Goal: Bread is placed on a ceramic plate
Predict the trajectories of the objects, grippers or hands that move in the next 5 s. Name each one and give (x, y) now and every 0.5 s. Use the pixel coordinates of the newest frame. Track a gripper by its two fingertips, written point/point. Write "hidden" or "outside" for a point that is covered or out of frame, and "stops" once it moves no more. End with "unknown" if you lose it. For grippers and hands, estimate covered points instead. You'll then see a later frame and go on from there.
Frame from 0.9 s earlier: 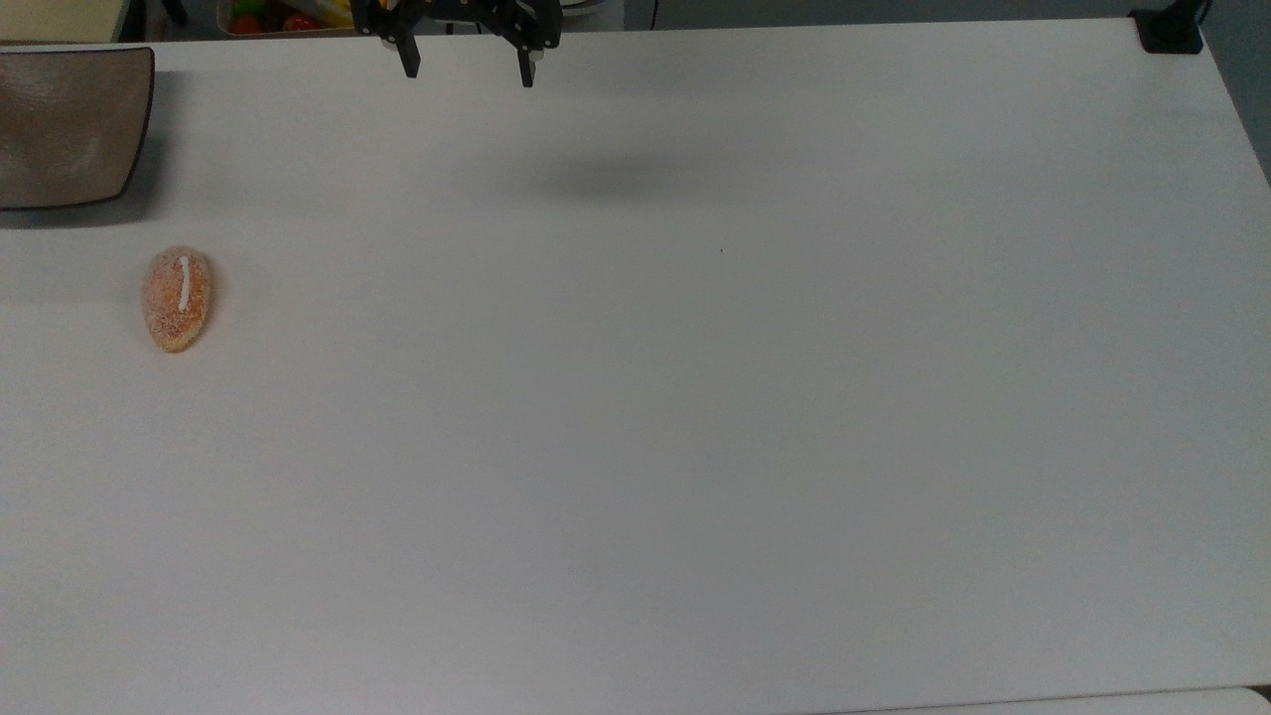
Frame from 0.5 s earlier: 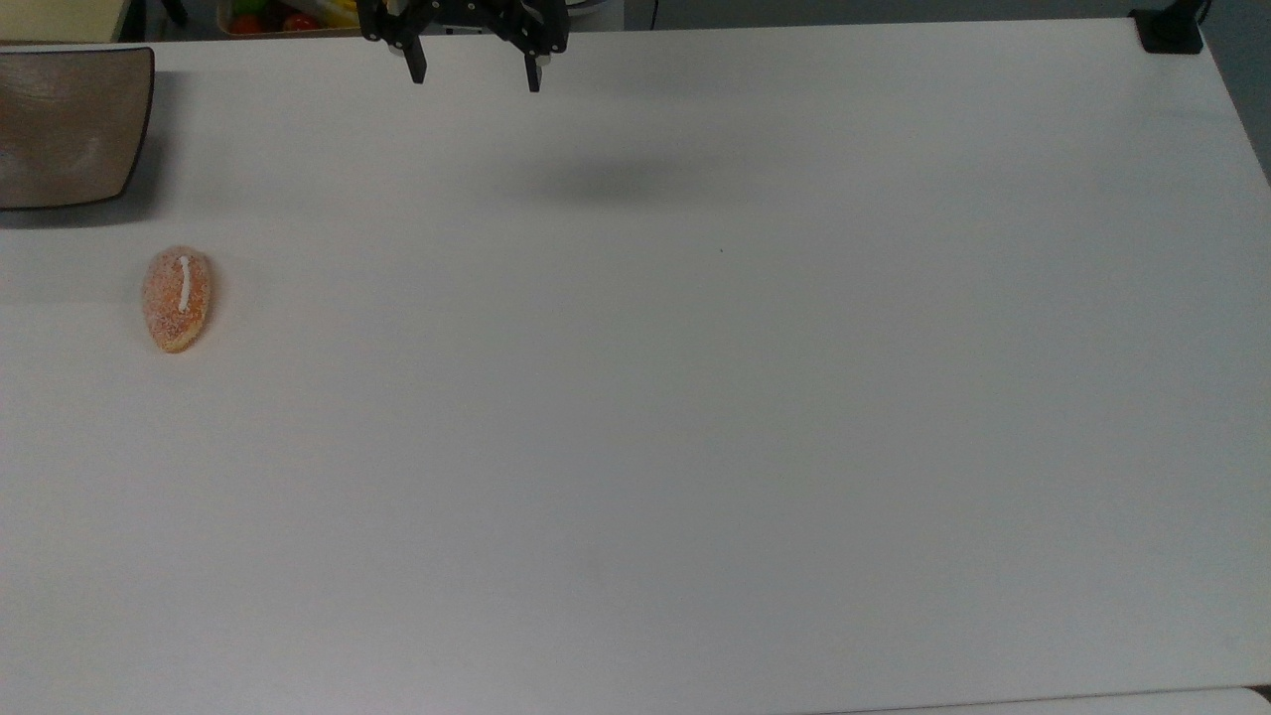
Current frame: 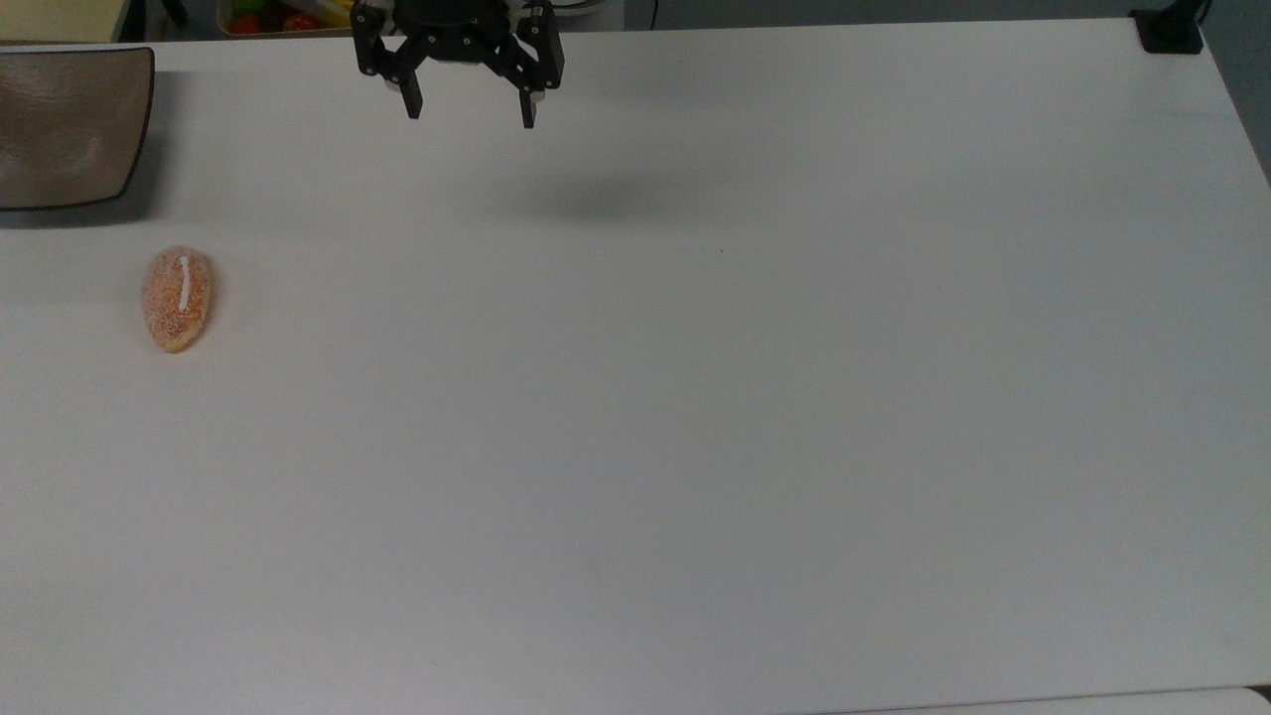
oval bread roll: (177, 298) (177, 298) (177, 298) (177, 298) (176, 298) (166, 297) (159, 297) (110, 279) (37, 214) (7, 155) (41, 147)
gripper: (419, 114)/(523, 123) (309, 193)/(409, 214) (169, 222)/(263, 250) (112, 241)/(201, 271) (104, 263)/(193, 291) (119, 280)/(205, 305) (139, 294)/(184, 307) (113, 292)/(159, 308) outside/(30, 226) outside/(2, 152) (3, 130)/(66, 146)

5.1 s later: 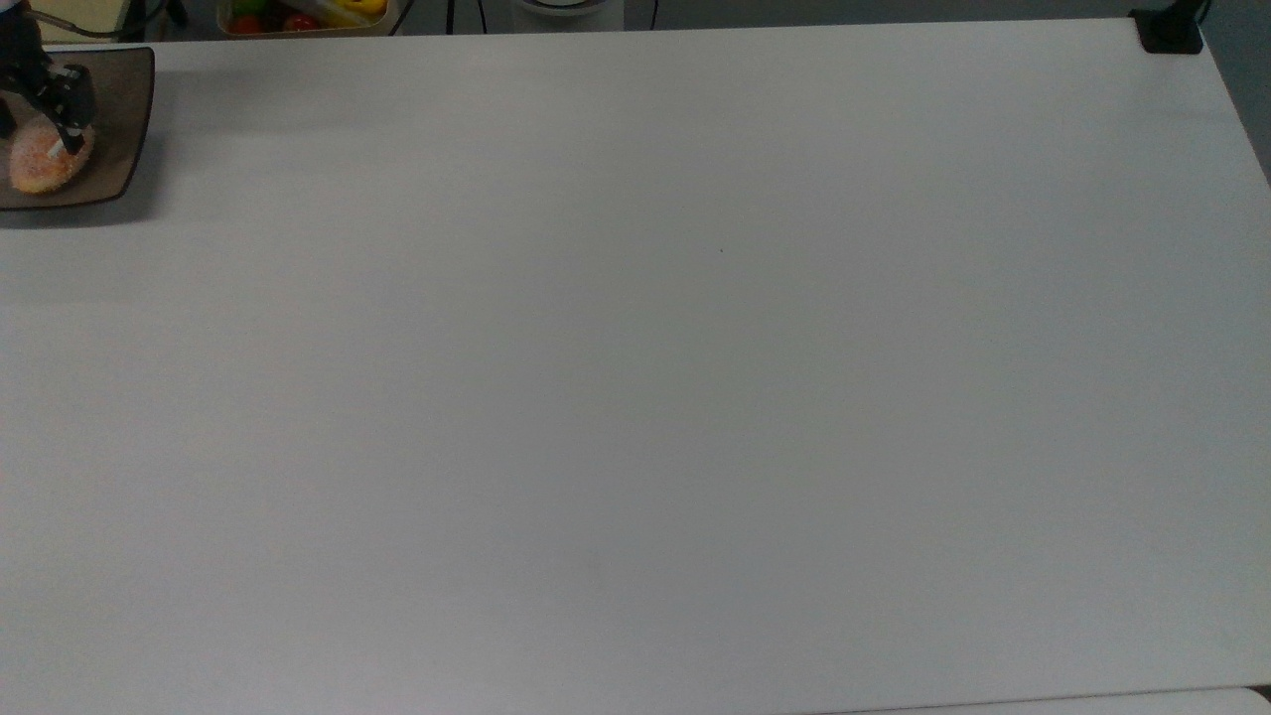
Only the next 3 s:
gripper: (9, 132)/(72, 147) outside/(84, 145) (3, 86)/(93, 105) (82, 83)/(170, 106) (213, 40)/(311, 56) (342, 47)/(448, 64) (378, 59)/(486, 72)

